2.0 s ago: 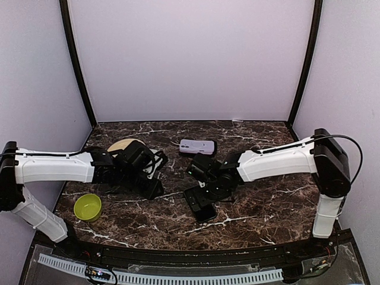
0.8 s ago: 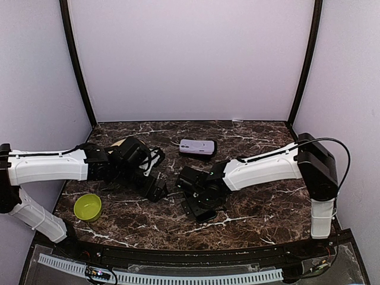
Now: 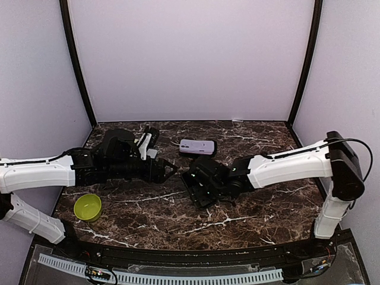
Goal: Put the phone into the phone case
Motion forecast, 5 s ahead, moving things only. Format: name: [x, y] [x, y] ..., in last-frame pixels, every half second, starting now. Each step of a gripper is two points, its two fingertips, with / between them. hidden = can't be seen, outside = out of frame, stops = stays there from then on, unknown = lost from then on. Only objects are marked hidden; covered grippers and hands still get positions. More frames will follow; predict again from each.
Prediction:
black phone in dark case: [198, 189] [185, 158] [181, 153] [181, 154] [177, 164] [175, 177] [177, 182] [178, 185] [179, 187] stops
robot's left gripper: [160, 165]/[176, 169] [164, 157]/[176, 156] [172, 152]/[177, 151] [180, 156]/[182, 156] [170, 163]/[171, 165] [172, 176]/[172, 180] [175, 180]/[175, 183] [175, 181]/[175, 184] [171, 167]/[170, 175] [172, 170]/[172, 173] [172, 169]/[172, 172]
robot's right gripper: [192, 196]/[210, 188] [176, 170]/[196, 160] [174, 169]/[194, 157] [177, 170]/[197, 156] [188, 167]/[204, 138] [173, 177]/[175, 161] [175, 174]/[176, 167] [175, 172]/[176, 170] [175, 176]/[176, 174] [182, 182]/[183, 171] [187, 183]/[187, 181]

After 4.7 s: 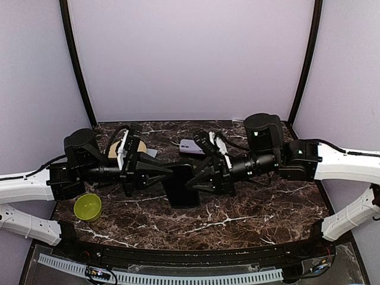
black phone in dark case: [181, 186] [181, 187] [181, 191] [180, 188] [185, 179] [224, 166] [249, 174] [255, 176] [257, 178] stops
robot's left gripper: [172, 169]/[172, 172] [173, 171]/[173, 174] [175, 175]/[175, 178] [172, 173]/[172, 176] [171, 164]/[171, 170] [153, 151]/[170, 164] [152, 160]/[169, 173] [150, 158]/[168, 171] [149, 159]/[166, 172] stops
robot's right gripper: [187, 186]/[187, 180] [187, 188]/[187, 177] [184, 176]/[184, 174] [187, 194]/[188, 182] [188, 188]/[188, 186] [232, 165]/[234, 165] [258, 177]/[260, 177] [258, 175]/[261, 176] [258, 178]/[265, 178] [257, 181]/[277, 179] [249, 178]/[270, 176]

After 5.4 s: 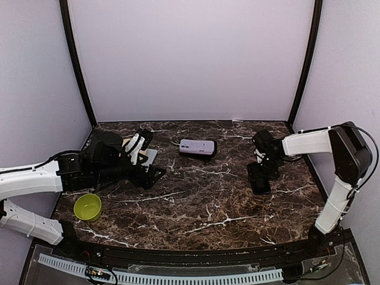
lavender phone case: [197, 147] [197, 147] [197, 147] [197, 147] [197, 147] [196, 147] [194, 149] [194, 153] [195, 157] [194, 160] [192, 163]
robot's left gripper: [147, 159]/[165, 171] [146, 158]/[164, 171] [148, 164]/[165, 175] [150, 159]/[168, 168] [159, 150]/[174, 156] [162, 157]/[177, 163] [163, 158]/[177, 164] [162, 158]/[176, 164] [164, 153]/[172, 149] [174, 174]/[181, 171] [173, 175]/[181, 173]
robot's right gripper: [251, 179]/[267, 177] [256, 178]/[273, 176] [248, 161]/[267, 158] [226, 137]/[235, 139] [212, 134]/[217, 136] [210, 144]/[215, 146] [209, 144]/[211, 145] [210, 141]/[210, 141] [211, 149]/[211, 149] [211, 165]/[211, 165] [206, 162]/[214, 166]

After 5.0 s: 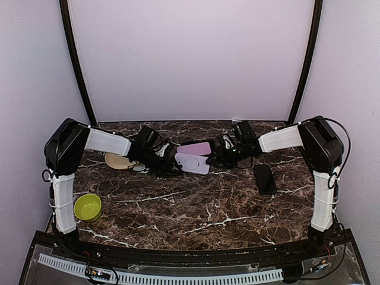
lavender phone case: [192, 163] [191, 163] [198, 151] [219, 159] hidden [223, 201] stops
tan round plate: [126, 154] [126, 154] [126, 154] [126, 154] [126, 154] [126, 154] [126, 154] [125, 154] [120, 152] [116, 150] [115, 150]
robot's left gripper: [173, 175]/[181, 173] [170, 173]/[178, 171] [166, 173]/[175, 172] [159, 169]/[170, 169] [158, 171]/[169, 172] [158, 171]/[169, 172] [154, 171]/[167, 173] [148, 163]/[161, 166] [140, 159]/[154, 162] [137, 157]/[154, 161] [139, 156]/[155, 161]
robot's right gripper: [207, 162]/[214, 166] [202, 161]/[205, 163] [204, 153]/[205, 153] [222, 154]/[224, 153] [225, 195]/[227, 193] [214, 218]/[220, 208] [199, 216]/[209, 198] stops

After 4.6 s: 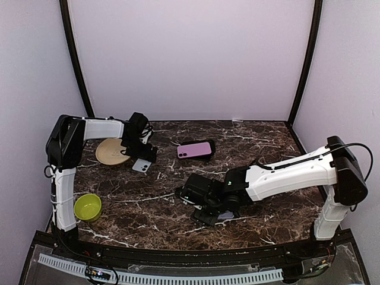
light blue phone: [145, 160] [145, 160] [145, 160] [148, 166] [149, 174] [151, 181] [157, 183] hidden hidden hidden [199, 126]
robot's left gripper: [137, 156]/[155, 161] [139, 156]/[155, 161] [140, 158]/[155, 163] [144, 161]/[157, 166] [145, 169]/[157, 176] [149, 175]/[160, 186] [156, 175]/[164, 188] [158, 172]/[167, 186] [159, 168]/[167, 182] [161, 114]/[174, 118] [175, 124]/[185, 122]
robot's right gripper: [198, 217]/[207, 199] [198, 217]/[207, 199] [198, 216]/[208, 197] [199, 214]/[209, 195] [199, 205]/[211, 187] [196, 173]/[211, 167] [177, 172]/[188, 172] [168, 173]/[172, 174] [172, 169]/[172, 169] [199, 134]/[201, 133] [199, 138]/[199, 137]

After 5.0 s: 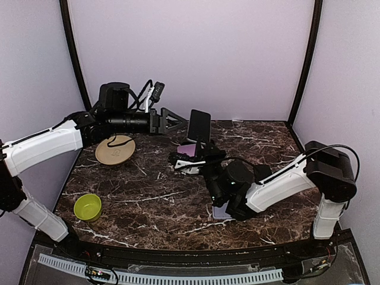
light blue phone: [199, 126] [199, 120] [199, 118] [196, 111] [192, 105] [189, 102] [189, 107] [189, 111] [196, 121] [219, 145] [230, 168]
robot's left gripper: [176, 125]/[186, 123] [188, 132]/[193, 130] [193, 133]/[194, 131] [194, 134]/[194, 133] [189, 127]/[190, 126] [180, 121]/[181, 121] [180, 125]/[182, 125] [181, 126]/[182, 126] [178, 127]/[187, 133] [172, 136]/[188, 148] [161, 149]/[180, 158]
robot's right gripper: [198, 138]/[199, 137] [198, 134]/[198, 133] [197, 134]/[198, 133] [195, 137]/[198, 129] [193, 143]/[202, 124] [177, 110]/[204, 88] [175, 101]/[201, 102] [178, 106]/[199, 109] [184, 117]/[202, 119] [211, 138]/[230, 138] [223, 167]/[242, 166]

